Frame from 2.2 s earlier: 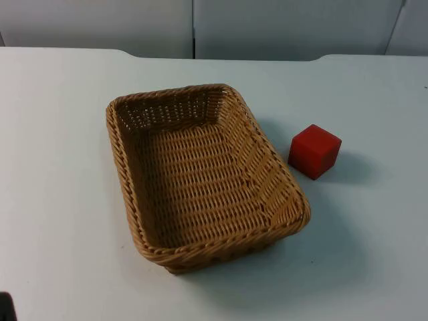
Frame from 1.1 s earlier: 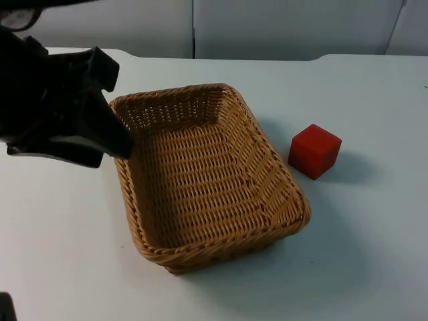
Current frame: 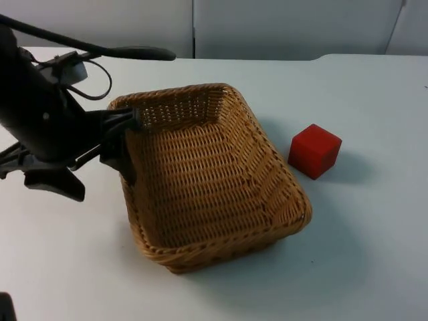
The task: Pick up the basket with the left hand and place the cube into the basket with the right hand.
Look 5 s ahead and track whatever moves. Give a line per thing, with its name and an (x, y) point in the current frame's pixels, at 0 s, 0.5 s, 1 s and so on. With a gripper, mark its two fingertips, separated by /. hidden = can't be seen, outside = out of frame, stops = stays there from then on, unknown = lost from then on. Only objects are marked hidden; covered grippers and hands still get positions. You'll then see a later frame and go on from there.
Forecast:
brown wicker basket: (205, 177) (203, 182) (200, 188) (199, 183) (197, 159) (184, 120) (184, 117) (170, 116) (155, 115) (143, 113) (141, 108)
robot's left gripper: (88, 196)/(130, 182) (114, 172)/(153, 156) (114, 188)/(149, 175) (130, 178)/(139, 174) (125, 133)/(133, 129) (110, 102)/(118, 97) (109, 100)/(117, 95) (91, 96)/(99, 91) (72, 98)/(80, 93) (72, 97)/(80, 92) (69, 91)/(77, 86)

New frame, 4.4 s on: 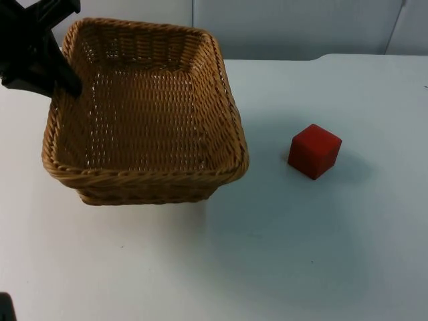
brown wicker basket: (144, 114) (142, 109) (140, 105) (137, 100) (133, 93) (132, 90) (131, 88) (128, 82) (127, 79) stops
robot's left gripper: (72, 98)/(80, 92) (69, 91)/(77, 86) (68, 88)/(75, 83) (66, 86)/(74, 81) (63, 79)/(71, 74) (62, 76)/(70, 71) (61, 74)/(69, 70) (59, 70)/(66, 66) (56, 67)/(64, 63) stops
robot's right gripper: outside outside outside outside outside (418, 102)/outside (387, 100)/(427, 102) (368, 119)/(408, 117) (369, 116)/(408, 109) (340, 75)/(377, 74) (316, 113)/(351, 110)

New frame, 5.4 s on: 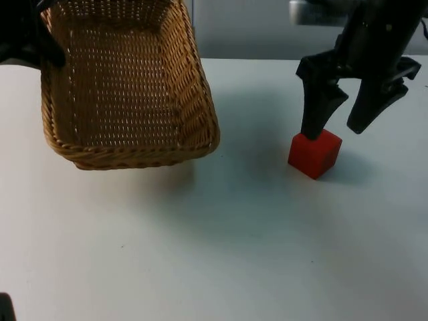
red cube: (314, 151) (314, 151) (314, 151) (314, 151) (314, 151) (314, 152) (314, 154) (313, 157) (286, 99) (223, 22) (167, 50)
robot's right gripper: (312, 131)/(347, 128) (321, 144)/(355, 136) (312, 148)/(344, 140) (310, 152)/(341, 143) (319, 151)/(349, 139) (284, 135)/(314, 121) (289, 146)/(317, 130) (287, 165)/(314, 149) (296, 150)/(318, 139) outside (136, 51)/(162, 54)

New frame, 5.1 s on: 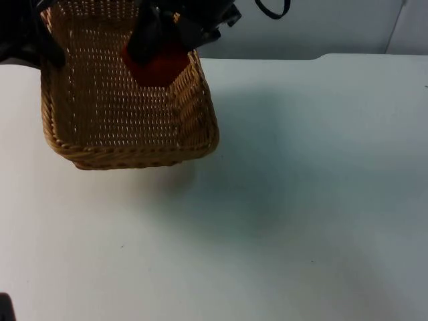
brown wicker basket: (126, 78) (122, 82) (121, 82) (121, 82) (121, 82) (123, 89) (128, 107) (133, 125) (136, 136) (148, 129) (213, 83)
red cube: (156, 56) (152, 104) (162, 130) (162, 129) (161, 129) (164, 136) (170, 153) (176, 171) (178, 183) (189, 177) (253, 137)
robot's left gripper: (56, 66)/(63, 61) (56, 66)/(63, 61) (55, 65)/(63, 61) (55, 65)/(63, 61) (55, 65)/(63, 61) (52, 61)/(60, 57) (51, 60)/(59, 56) (53, 63)/(60, 59) (70, 110)/(78, 105) (70, 110)/(78, 106) (123, 71)/(129, 65)
robot's right gripper: (136, 49)/(161, 52) (135, 62)/(166, 66) outside outside outside stops

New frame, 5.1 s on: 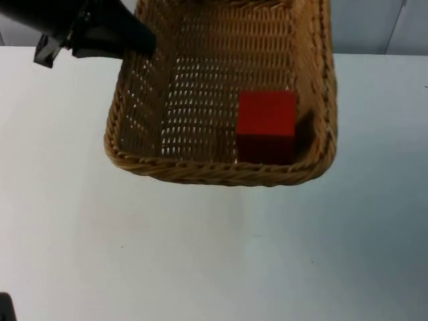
brown wicker basket: (226, 74) (231, 113) (207, 153) (200, 173) (191, 179) stops
red cube: (265, 128) (261, 181) (239, 212) (228, 224) (216, 219) stops
robot's left gripper: (144, 58)/(150, 52) (165, 83)/(172, 78) (145, 131)/(153, 127) (138, 138)/(157, 129) (145, 95)/(184, 75) outside outside stops

